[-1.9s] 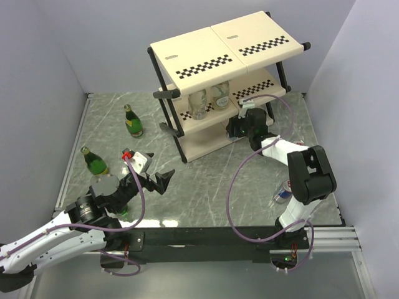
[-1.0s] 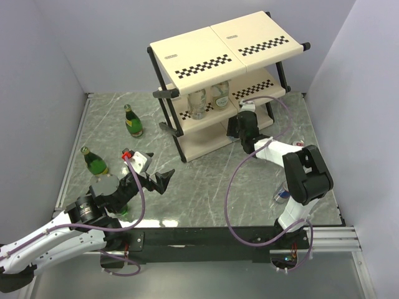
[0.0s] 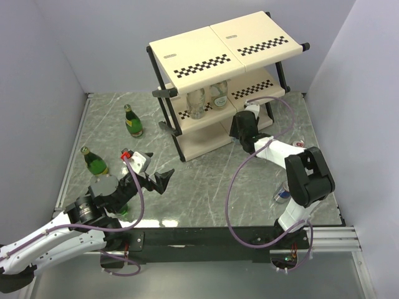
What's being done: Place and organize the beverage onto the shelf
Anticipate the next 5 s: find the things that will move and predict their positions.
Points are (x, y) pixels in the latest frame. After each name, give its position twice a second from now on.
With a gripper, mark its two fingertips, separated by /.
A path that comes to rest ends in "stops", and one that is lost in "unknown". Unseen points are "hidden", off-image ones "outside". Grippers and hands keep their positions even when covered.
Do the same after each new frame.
blue and silver drink can: (239, 131) (240, 132) (244, 133) (239, 143) (233, 155) (230, 162) (231, 161) (229, 162) (228, 163) (227, 159) (225, 156)
robot's left gripper: (153, 154)/(174, 169) (154, 154)/(174, 169) (155, 154)/(175, 170) (182, 160)/(198, 178) (201, 166)/(215, 181) (220, 162)/(234, 179) (226, 165)/(234, 175) (226, 166)/(233, 176) (224, 169)/(232, 179) (224, 166)/(232, 176) (224, 163)/(232, 173)
robot's right gripper: (235, 129)/(247, 130) (237, 131)/(248, 133) (238, 131)/(250, 132) (229, 146)/(238, 142) (224, 165)/(228, 153) (223, 170)/(226, 159) (222, 169)/(225, 159) (221, 170)/(224, 159) (221, 167)/(225, 153) (221, 168)/(225, 155) (219, 165)/(222, 151)

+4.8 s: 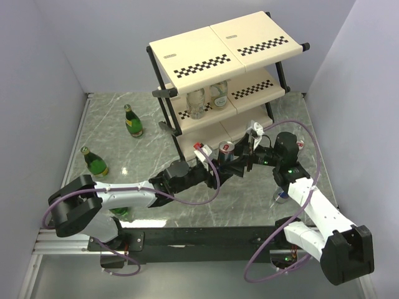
blue and silver drink can: (226, 156) (224, 155) (224, 154) (223, 151) (224, 148) (227, 148) (239, 145) (243, 142) (243, 141) (236, 152) (233, 163)
robot's left gripper: (224, 164)/(232, 173) (224, 163)/(232, 172) (224, 161)/(232, 170) (224, 158)/(233, 166) (224, 156)/(233, 164) (223, 155)/(237, 168) (204, 149)/(218, 164) (186, 156)/(200, 170) (191, 160)/(206, 172) (202, 146)/(215, 155) (208, 149)/(208, 149)
robot's right gripper: (220, 165)/(224, 152) (218, 164)/(222, 151) (217, 162)/(221, 150) (218, 158)/(221, 149) (218, 155)/(221, 147) (219, 154)/(223, 146) (234, 147)/(242, 143) (241, 138)/(250, 139) (235, 140)/(243, 138) (230, 157)/(235, 148) (228, 169)/(231, 157)

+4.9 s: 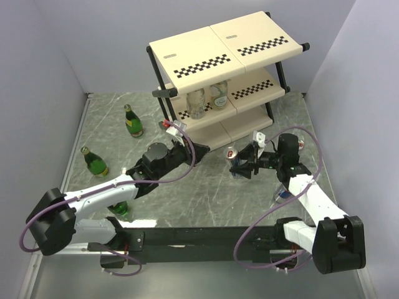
blue and silver drink can: (234, 163) (227, 166) (227, 164) (227, 164) (228, 163) (235, 152) (245, 139) (247, 127) (250, 122) (254, 121) (255, 121)
robot's left gripper: (208, 147)/(209, 148) (218, 155)/(218, 155) (222, 153)/(222, 153) (225, 148)/(225, 148) (228, 147)/(228, 147) (212, 134)/(220, 140) (157, 140)/(172, 151) (138, 149)/(157, 159) (139, 149)/(158, 159) (152, 153)/(169, 164) (150, 152)/(167, 164)
robot's right gripper: (229, 169)/(231, 157) (224, 172)/(226, 160) (223, 171)/(225, 159) (222, 171)/(224, 159) (222, 170)/(224, 159) (230, 155)/(235, 146) (239, 138)/(249, 136) (243, 124)/(252, 125) (245, 119)/(255, 119) (248, 119)/(259, 118) (247, 119)/(258, 117)

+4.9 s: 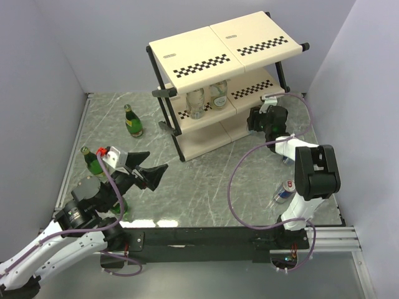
blue and silver drink can: (255, 121) (253, 120) (253, 119) (249, 121) (247, 122) (246, 122) (245, 122) (245, 120) stops
robot's right gripper: (248, 119)/(259, 118) (247, 117)/(257, 115) (247, 114)/(258, 111) (242, 120)/(252, 116) (240, 123)/(249, 117) (240, 123)/(249, 116) (239, 121)/(247, 115) stops

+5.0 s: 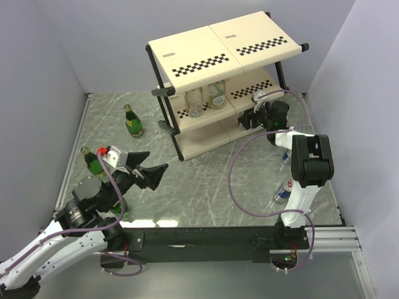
robot's right gripper: (238, 118)/(246, 112) (239, 118)/(247, 112) (238, 118)/(248, 112) (237, 118)/(248, 111) (239, 120)/(251, 111) (241, 125)/(253, 116) (241, 125)/(253, 117) (241, 124)/(253, 116) (241, 124)/(253, 117) (243, 124)/(255, 118) (243, 131)/(255, 125)

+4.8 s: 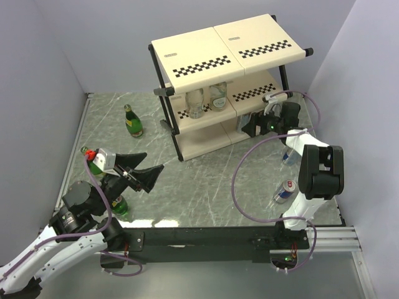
robot's left gripper: (147, 153)/(163, 164) (147, 153)/(165, 164) (162, 160)/(178, 172) (169, 163)/(185, 176) (166, 166)/(182, 180) (167, 166)/(182, 180) (166, 164)/(181, 177) (165, 163)/(181, 175) stops
robot's right gripper: (242, 129)/(255, 123) (247, 133)/(259, 124) (261, 139)/(279, 127) (292, 148)/(315, 145) (299, 153)/(317, 151) (296, 150)/(313, 147) (291, 156)/(306, 148) (287, 159)/(300, 149) (284, 158)/(294, 148) (284, 158)/(292, 151) (282, 151)/(289, 143)

